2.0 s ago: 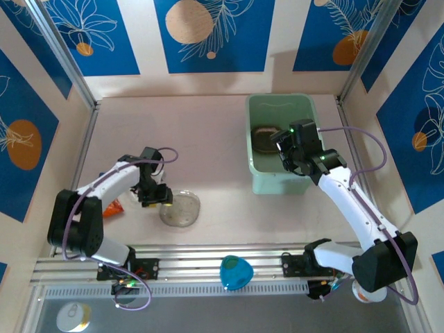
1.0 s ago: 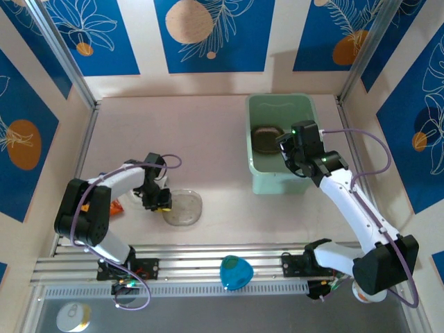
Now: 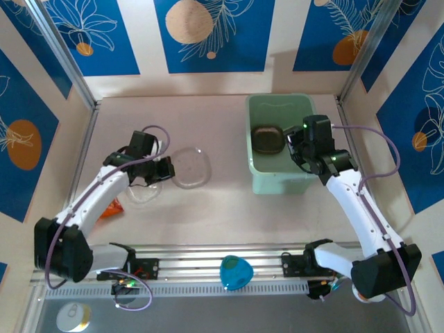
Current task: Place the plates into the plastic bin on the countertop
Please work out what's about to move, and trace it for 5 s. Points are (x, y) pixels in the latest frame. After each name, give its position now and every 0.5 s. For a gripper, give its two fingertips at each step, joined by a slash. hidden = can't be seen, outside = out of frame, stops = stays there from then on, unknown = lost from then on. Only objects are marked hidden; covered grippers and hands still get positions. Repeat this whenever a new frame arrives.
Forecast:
smoky translucent plate: (190, 167) (196, 104) (216, 97) (216, 94) (218, 95) (220, 96) (240, 103) (264, 112) (281, 122) (270, 133) (267, 137)
robot's left gripper: (173, 174)/(174, 174) (179, 116)/(179, 116) (198, 109)/(198, 109) (199, 106)/(199, 106) (202, 108)/(203, 108) (204, 112)/(204, 112) (196, 116)/(209, 112) (183, 114)/(202, 112) (177, 126)/(193, 123) (174, 139)/(191, 135) (174, 143)/(191, 139)
robot's right gripper: (288, 134)/(292, 144) (260, 108)/(265, 118) (233, 107)/(239, 114) (227, 111)/(233, 117) (229, 113)/(232, 118) (232, 115)/(233, 117) (236, 114)/(237, 115) (278, 114)/(278, 115) (287, 138)/(287, 138) (278, 141)/(278, 142) (272, 143)/(272, 146)

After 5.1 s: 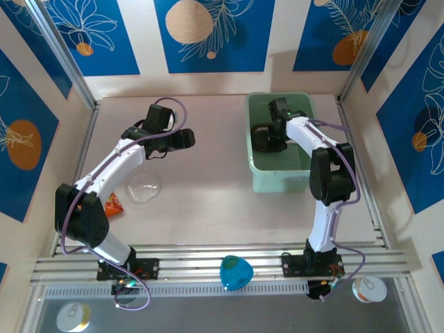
clear plastic plate: (144, 187) (144, 187) (144, 187) (144, 187) (144, 186) (148, 183) (156, 173) (170, 146) (193, 126) (214, 110) (218, 110)
robot's left gripper: (174, 144)/(191, 140) (161, 156)/(180, 150) (129, 187)/(147, 176) (121, 195)/(136, 184) (125, 196)/(137, 189) (133, 191)/(136, 189) (137, 182)/(137, 182) (155, 143)/(155, 143) (187, 122)/(187, 122) (193, 115)/(194, 115) (199, 117)/(199, 117)
robot's right gripper: (271, 141)/(272, 148) (269, 124)/(275, 144) (274, 128)/(282, 147) (270, 129)/(279, 144) (269, 132)/(277, 145) (271, 134)/(279, 146) (270, 135)/(278, 146) (254, 122)/(263, 135) (227, 123)/(235, 133) (221, 128)/(227, 136) (225, 127)/(227, 132)

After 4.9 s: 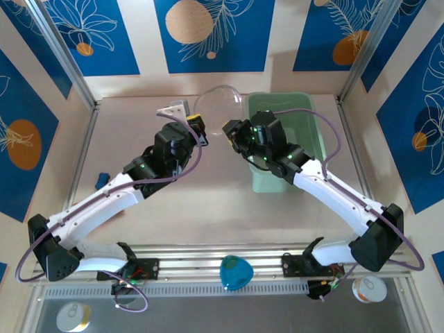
smoky translucent plate: hidden hidden hidden (267, 137) (267, 137) (267, 137) (267, 137) (267, 137) (266, 136) (265, 136) (248, 130)
clear plastic plate: (219, 110) (216, 110) (230, 105) (285, 105) (277, 121) (274, 126) (270, 131) (267, 136) (266, 136) (265, 135) (248, 130)
dark brown plate: hidden hidden hidden (267, 138) (267, 138) (267, 138) (267, 138) (267, 137) (266, 137) (265, 137) (248, 131)
green plastic bin: (284, 142) (284, 142) (284, 142) (284, 142) (284, 142) (284, 141) (283, 141) (283, 141) (282, 140) (281, 140) (255, 134)
robot's left gripper: (199, 117)/(199, 117) (196, 120)/(198, 120) (183, 124)/(203, 121) (173, 117)/(191, 113) (186, 123)/(202, 119) (191, 126)/(206, 122) (191, 128)/(206, 124) (190, 127)/(206, 122) (196, 133)/(212, 130) (194, 134)/(211, 130) (193, 134)/(210, 131)
robot's right gripper: (224, 127)/(227, 133) (227, 128)/(228, 129) (241, 123)/(242, 123) (290, 123)/(290, 124) (284, 134)/(284, 135) (272, 139)/(272, 139) (270, 135)/(273, 148) (272, 111)/(282, 130) (317, 113)/(334, 127) (302, 130)/(318, 137) (274, 134)/(287, 136)

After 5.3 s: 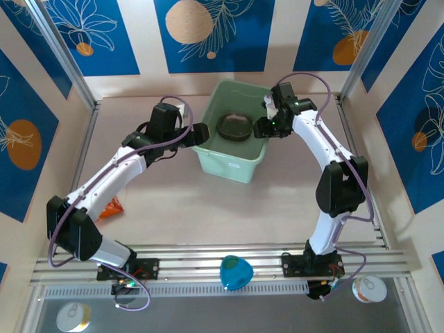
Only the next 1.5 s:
robot's left gripper: (189, 136)/(207, 133) (173, 133)/(193, 130) (132, 171)/(158, 172) (131, 165)/(156, 167)
robot's right gripper: (258, 134)/(271, 133) (262, 115)/(284, 114) (301, 168)/(325, 175) (291, 155)/(314, 159)

